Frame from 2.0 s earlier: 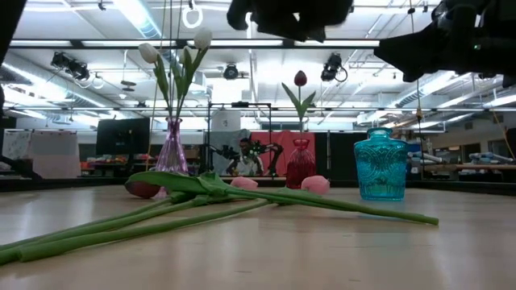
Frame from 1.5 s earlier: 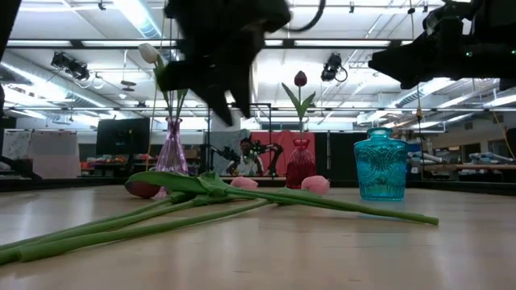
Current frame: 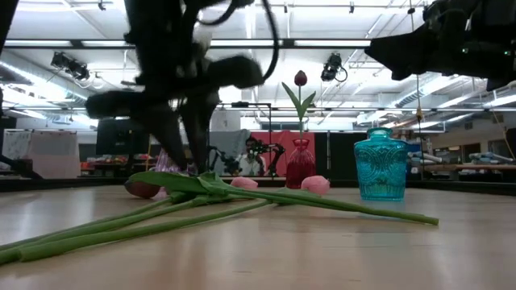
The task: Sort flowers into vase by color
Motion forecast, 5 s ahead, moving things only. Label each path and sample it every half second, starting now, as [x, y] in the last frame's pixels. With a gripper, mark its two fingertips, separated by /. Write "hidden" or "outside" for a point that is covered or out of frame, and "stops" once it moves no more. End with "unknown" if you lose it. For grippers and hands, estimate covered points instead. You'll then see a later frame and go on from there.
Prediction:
red tulip with light green stem: [262, 196] [260, 196] [259, 196] [255, 195] [263, 194] [268, 196] [281, 198] [289, 185] [289, 195] [292, 200] [294, 206]
red tulip with dark green stem: [254, 193] [254, 193] [254, 193] [254, 193] [256, 194] [260, 200] [228, 196] [194, 175] [156, 190] [151, 200] [145, 209]
pink tulip with slender bloom: [137, 216] [137, 216] [137, 216] [140, 214] [146, 213] [155, 203] [208, 163] [217, 153] [197, 169] [175, 189] [153, 209]
pink tulip with slender bloom: [137, 211] [137, 211] [137, 210] [138, 209] [140, 209] [142, 209] [149, 209] [149, 210] [149, 209] [149, 205] [149, 202]
robot's left gripper: [184, 170]/[198, 168] [161, 165]/[174, 161] [153, 187]/[179, 178] [163, 196]/[187, 185] [171, 195]/[192, 184] [183, 198]/[186, 197] [224, 155]/[225, 154] [245, 132]/[246, 131] [231, 149]/[245, 142] [185, 175]/[206, 168] [218, 163]/[238, 153]

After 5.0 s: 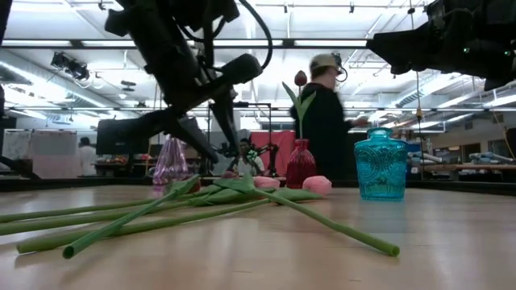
red tulip with dark green stem: [145, 209] [145, 210] [145, 210] [139, 207] [152, 165] [300, 51] [331, 42] [349, 39] [359, 49] [367, 73] [374, 101]
robot's left gripper: [218, 163]/[238, 153] [185, 169]/[205, 162] [172, 185]/[193, 182] [182, 195]/[200, 193] [205, 171]/[206, 171] [328, 14]/[329, 13] outside outside outside [365, 25]/[369, 21] [354, 46]/[367, 34]
robot's right gripper: [376, 38]/[369, 43] [375, 41]/[368, 45] [375, 40]/[369, 45] [375, 40]/[369, 45] [375, 41]/[368, 46] [383, 38]/[373, 45] [385, 40]/[376, 48] stops

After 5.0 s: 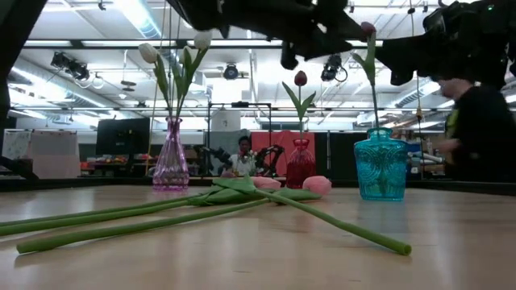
red tulip with light green stem: [300, 206] [300, 206] [300, 206] [301, 206] [262, 207] [158, 196] [191, 148] [249, 90] [291, 52] [303, 49] [300, 71]
pink tulip with rounded bloom: [192, 217] [192, 217] [192, 217] [192, 217] [191, 217] [187, 216] [177, 212] stops
robot's left gripper: [354, 46]/[367, 34] [278, 132]/[298, 120] [231, 160]/[255, 153] [220, 184]/[241, 182] [228, 193]/[238, 191] [236, 182]/[239, 181] [246, 140]/[248, 140] [279, 69]/[281, 69] outside [309, 10]/[310, 10] [302, 36]/[303, 36]

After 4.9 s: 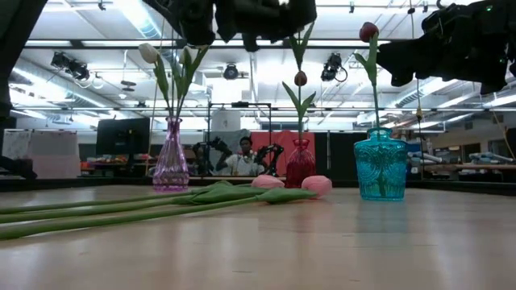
red tulip with light green stem: [300, 64] [297, 92] [292, 99] stops
robot's left gripper: [303, 27]/[304, 27] [299, 58]/[306, 55] [286, 52]/[300, 49] [280, 27]/[295, 25] outside [288, 96]/[309, 75] [301, 175]/[322, 168] [299, 186]/[319, 183] [297, 199]/[312, 198] [323, 123]/[337, 121] [358, 86]/[380, 78]

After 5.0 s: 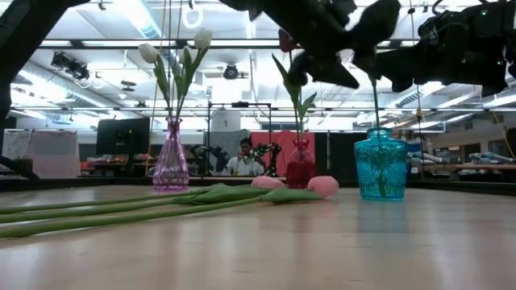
red tulip with dark green stem: [376, 103] [372, 99] [364, 90] [355, 62] [346, 33] [346, 21] [359, 33] [372, 46] [373, 51] [371, 51] [364, 42]
blue glass vase: [381, 165] [372, 165] [351, 166] [354, 166] [356, 167] stops
robot's left gripper: [358, 86]/[380, 78] [363, 84]/[384, 76] [376, 67]/[377, 66] [366, 25]/[367, 24] [355, 12]/[356, 11] outside outside [380, 9]/[381, 9] [383, 18]/[386, 16] [361, 24]/[376, 14] [352, 6]/outside
robot's right gripper: [377, 56]/[370, 63] [377, 56]/[370, 63] [377, 57]/[370, 64] [377, 56]/[370, 63] [377, 55]/[370, 62] [379, 54]/[371, 60] [377, 40]/[370, 47] [372, 34]/[367, 41] [366, 39]/[366, 39] [365, 42]/[365, 42] [362, 30]/[362, 30]

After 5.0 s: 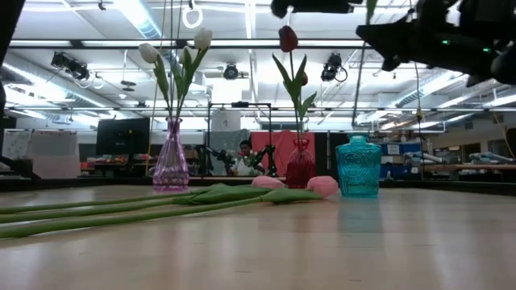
red tulip with dark green stem: [364, 42] [318, 47] [308, 76] [305, 95] [310, 100] [314, 107] stops
pink tulip with rounded bloom: [181, 212] [181, 212] [181, 212] [181, 212] [181, 212] [181, 212] [181, 212] [183, 210] [270, 137] [342, 66] [352, 50]
robot's left gripper: [352, 6]/outside [294, 37]/[301, 25] [277, 67]/[285, 54] [278, 77]/[286, 62] [277, 108]/[287, 95] [262, 132]/[275, 119] [296, 170]/[313, 167] [302, 198]/[314, 199] [355, 121]/[356, 121] [377, 11]/[378, 10] outside
robot's right gripper: [362, 30]/[362, 30] [316, 37]/[316, 37] [294, 69]/[294, 69] [295, 103]/[296, 104] [300, 104]/[302, 106] [324, 103]/[328, 106] [346, 105]/[350, 108] [347, 97]/[351, 100] [358, 92]/[362, 94] [372, 71]/[376, 76] [374, 75]/[379, 79]

